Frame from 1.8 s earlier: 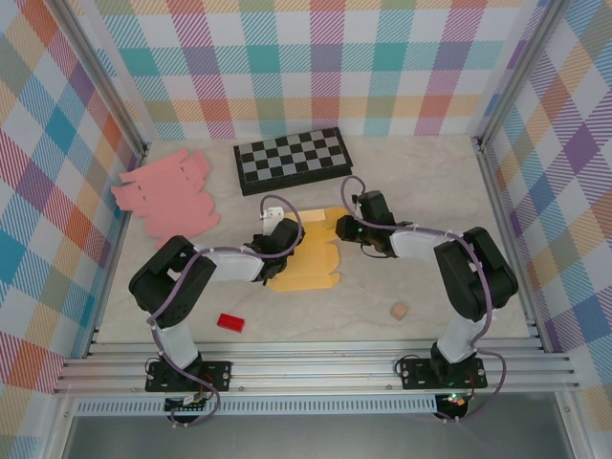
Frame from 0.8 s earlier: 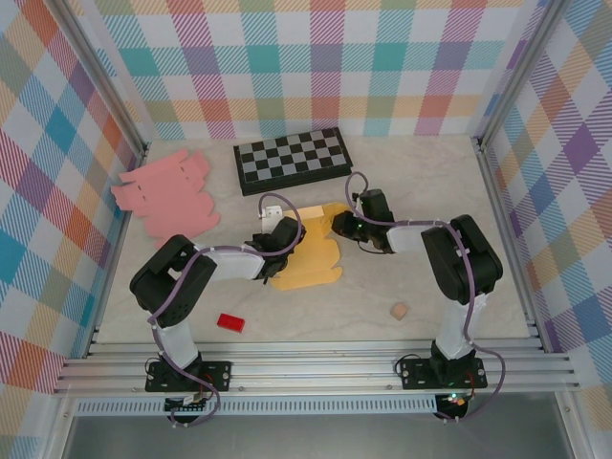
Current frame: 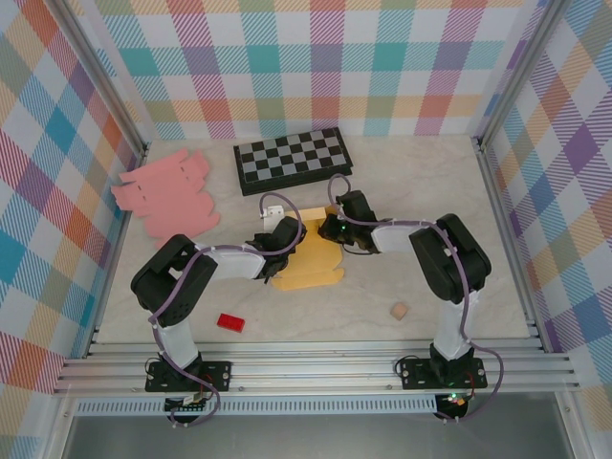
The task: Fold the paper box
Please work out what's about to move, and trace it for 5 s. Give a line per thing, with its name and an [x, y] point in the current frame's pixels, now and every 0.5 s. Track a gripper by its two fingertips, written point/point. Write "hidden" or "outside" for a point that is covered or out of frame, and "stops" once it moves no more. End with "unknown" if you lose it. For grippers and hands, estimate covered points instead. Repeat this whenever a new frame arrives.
robot's right gripper: [319, 230]/[321, 230] [319, 228]/[322, 229] [325, 233]/[329, 234] [342, 217]/[353, 217] [348, 214]/[359, 205] [356, 212]/[362, 198] [354, 222]/[355, 208] [346, 232]/[346, 218] [341, 235]/[341, 221] [342, 239]/[344, 226] [344, 243]/[345, 230]

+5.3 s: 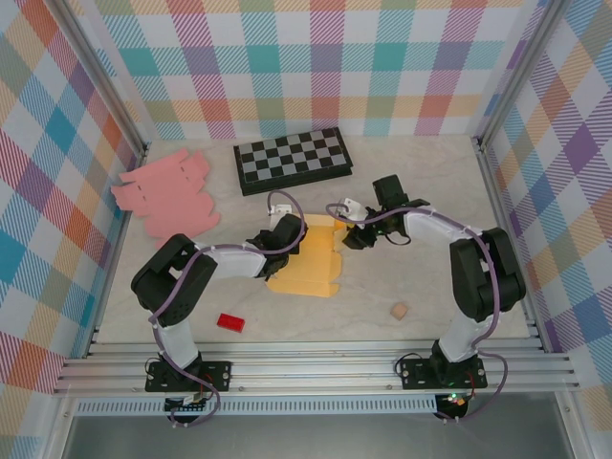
yellow paper box: [308, 254] [309, 252] [311, 250] [313, 248] [315, 245] [318, 240] [318, 242] [318, 242] [317, 243] [317, 245] [321, 240]
robot's right gripper: [342, 240]/[345, 230] [333, 229]/[339, 221] [326, 228]/[335, 219] [325, 228]/[335, 222] [327, 223]/[336, 218] [337, 213]/[342, 211] [332, 216]/[341, 214] [325, 216]/[340, 213] [337, 219]/[353, 213] [330, 223]/[343, 216] [335, 209]/[342, 206]

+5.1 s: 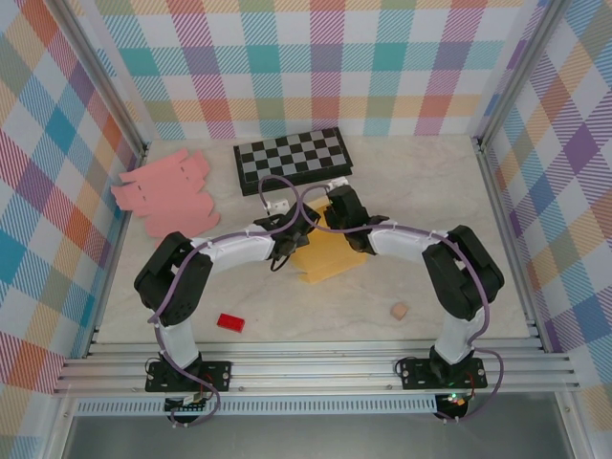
yellow paper box: [321, 239] [320, 243] [318, 245] [313, 249] stops
robot's left gripper: [287, 234]/[288, 234] [286, 234]/[287, 233] [286, 230]/[287, 230] [285, 227]/[286, 227] [285, 228]/[286, 228] [285, 229]/[286, 229] [284, 230]/[287, 231] [281, 227]/[302, 228] [273, 225]/[290, 223] [282, 228]/[290, 226] [283, 227]/[289, 225]
robot's right gripper: [336, 207]/[343, 205] [335, 217]/[353, 213] [335, 208]/[358, 203] [335, 218]/[349, 218] stops

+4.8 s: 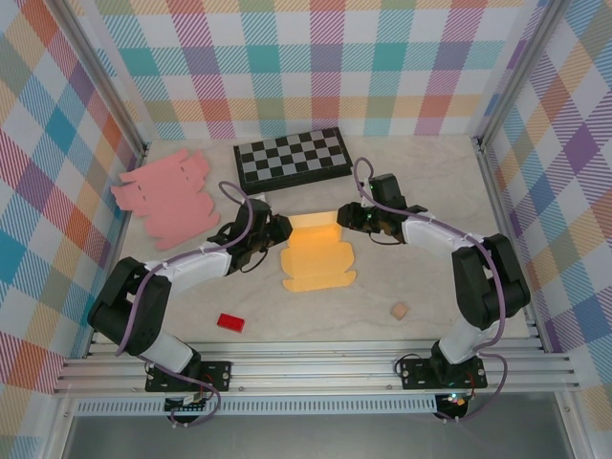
yellow paper box: [317, 251] [317, 251] [317, 251] [318, 250] [312, 241] [291, 219] [285, 235] [280, 250] [285, 250] stops
robot's left gripper: [285, 226]/[288, 225] [268, 235]/[280, 231] [264, 287]/[279, 280] [285, 263]/[292, 260] [287, 244]/[287, 244] [261, 203]/[261, 203] [247, 217]/[247, 217] [296, 237]/[295, 238] [324, 232]/[319, 253] [289, 213]/[300, 235] [224, 214]/[248, 208]
robot's right gripper: [338, 218]/[347, 220] [339, 218]/[348, 220] [341, 216]/[349, 219] [341, 217]/[350, 219] [341, 214]/[358, 217] [374, 173]/[398, 172] [380, 194]/[405, 192] [398, 199]/[426, 197] [403, 201]/[432, 200] [407, 194]/[437, 193] [367, 215]/[390, 214]

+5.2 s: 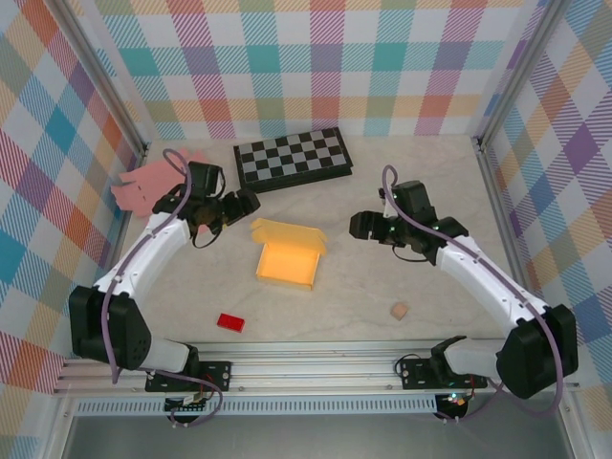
yellow paper box: [289, 252] [289, 252] [293, 255] [297, 259] [297, 259] [297, 259] [300, 261] [309, 264] [306, 254] stops
robot's left gripper: [231, 219]/[255, 205] [246, 226]/[268, 208] [255, 237]/[277, 220] [256, 242]/[279, 225] [251, 230]/[277, 217] [240, 224]/[268, 215] [236, 230]/[261, 228] [250, 230]/[275, 212] [269, 245]/[292, 224] [267, 227]/[294, 213] [276, 237]/[302, 223]
robot's right gripper: [353, 225]/[376, 229] [332, 223]/[351, 238] [310, 228]/[329, 245] [308, 229]/[329, 245] [313, 232]/[337, 230] [302, 241]/[314, 222] [306, 244]/[306, 243] [320, 248]/[320, 247] [317, 239]/[317, 237] stops

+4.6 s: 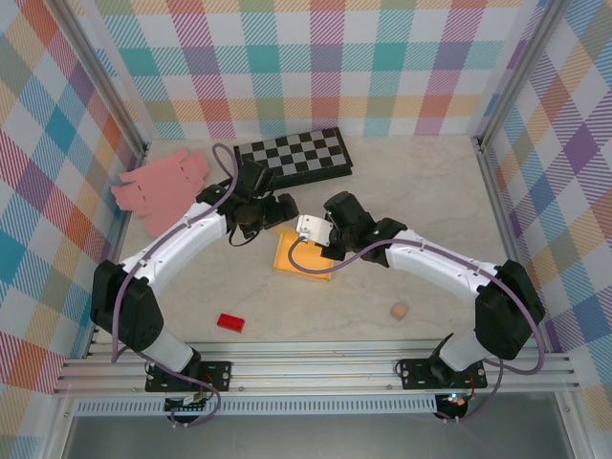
yellow paper box: [305, 252] [307, 254] [310, 251] [308, 257] [305, 270] [305, 272] [304, 271] [300, 270] [296, 267] [295, 270] [290, 274]
robot's left gripper: [263, 226]/[291, 214] [281, 240]/[306, 225] [290, 236]/[302, 228] [283, 239]/[295, 233] [281, 240]/[293, 234] [278, 244]/[290, 237] [277, 245]/[289, 238] [277, 245]/[289, 238] [278, 243]/[289, 236] [269, 256]/[281, 250] [262, 262]/[278, 255]
robot's right gripper: [317, 237]/[318, 236] [319, 238]/[319, 237] [318, 242]/[320, 235] [317, 246]/[329, 225] [336, 231]/[363, 235] [335, 251]/[358, 261] [328, 265]/[345, 286] [309, 255]/[323, 279] [302, 248]/[314, 267] [316, 260]/[331, 277] [301, 278]/[321, 288]

